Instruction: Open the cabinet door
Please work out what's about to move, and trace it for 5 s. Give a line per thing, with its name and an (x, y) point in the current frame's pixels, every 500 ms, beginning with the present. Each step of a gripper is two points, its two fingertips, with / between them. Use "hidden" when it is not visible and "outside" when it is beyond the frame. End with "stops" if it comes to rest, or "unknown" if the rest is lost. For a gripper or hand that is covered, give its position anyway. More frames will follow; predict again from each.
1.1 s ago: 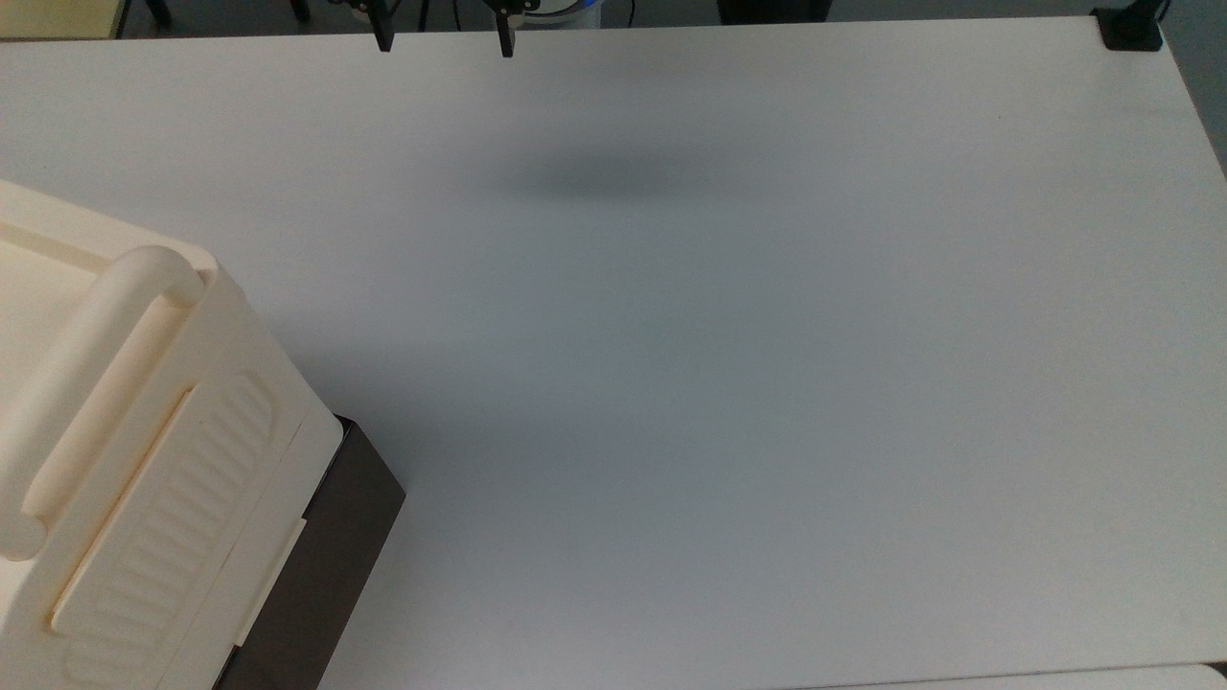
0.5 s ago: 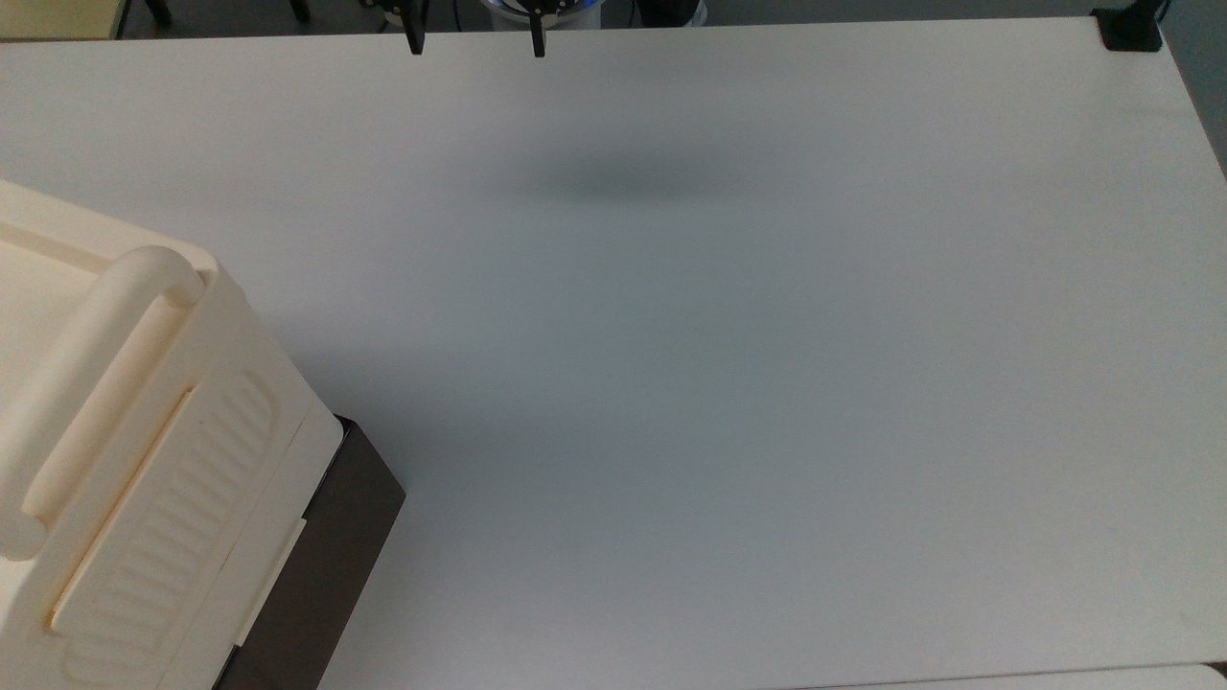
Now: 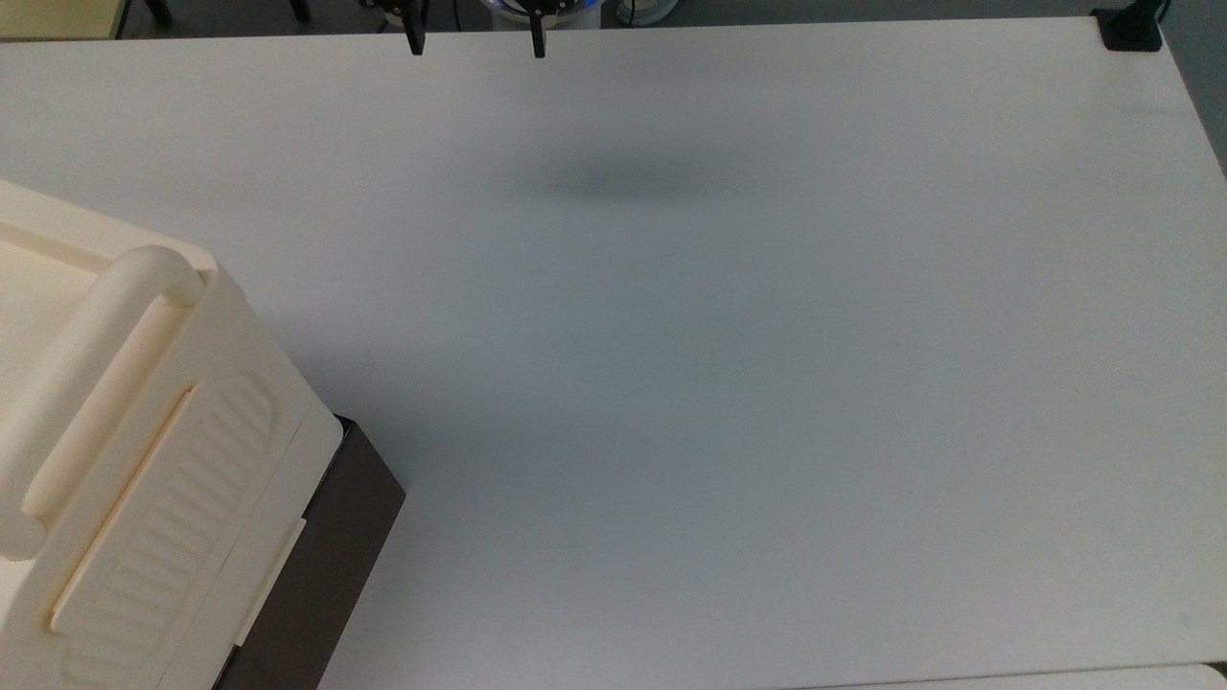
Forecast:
gripper: (426, 53)/(536, 56) (426, 53)/(536, 57) (408, 45)/(520, 51) (345, 72)/(452, 84) (273, 152)/(338, 163) (249, 227)/(311, 240) (214, 266)/(278, 281) (188, 277)/(250, 293) (198, 287)/(215, 291) (197, 287)/(214, 291) (212, 264)/(228, 269)

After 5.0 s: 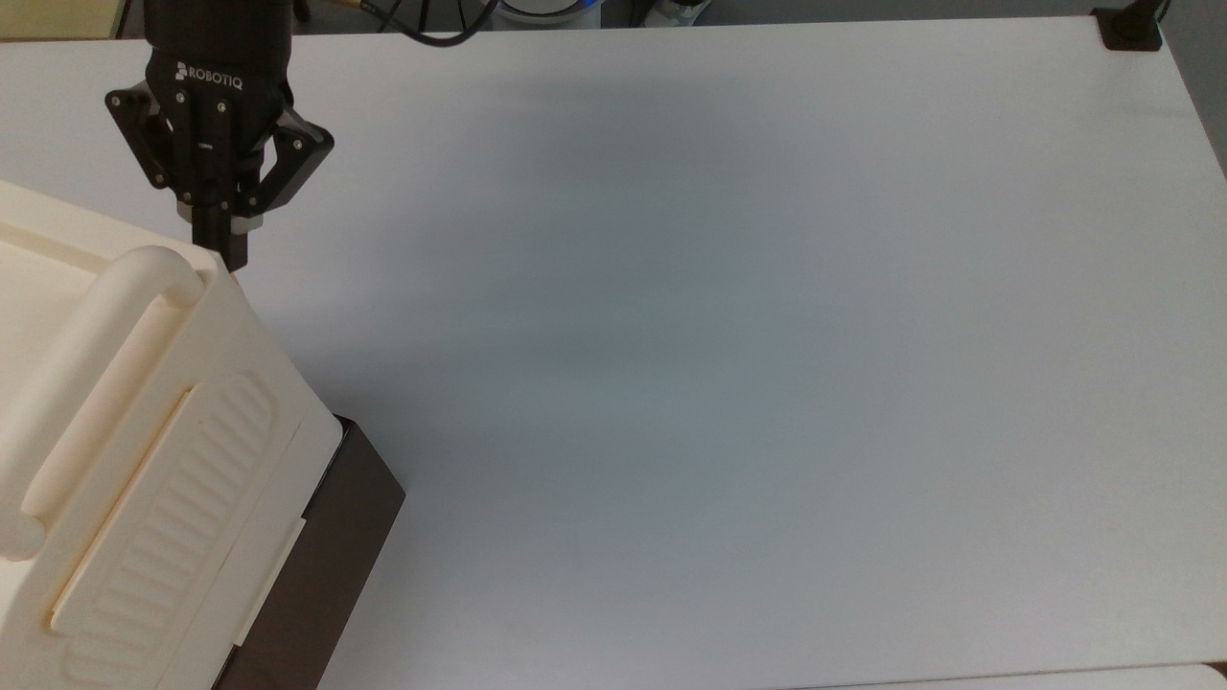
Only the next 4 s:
cream plastic cabinet door: hidden (127, 259) (135, 238) (139, 195) (114, 132) (92, 105) (107, 115) stops
gripper: (211, 266)/(227, 270) (227, 241)/(243, 246) (241, 194)/(257, 198) (229, 123)/(260, 132) outside/(223, 21) outside outside outside outside

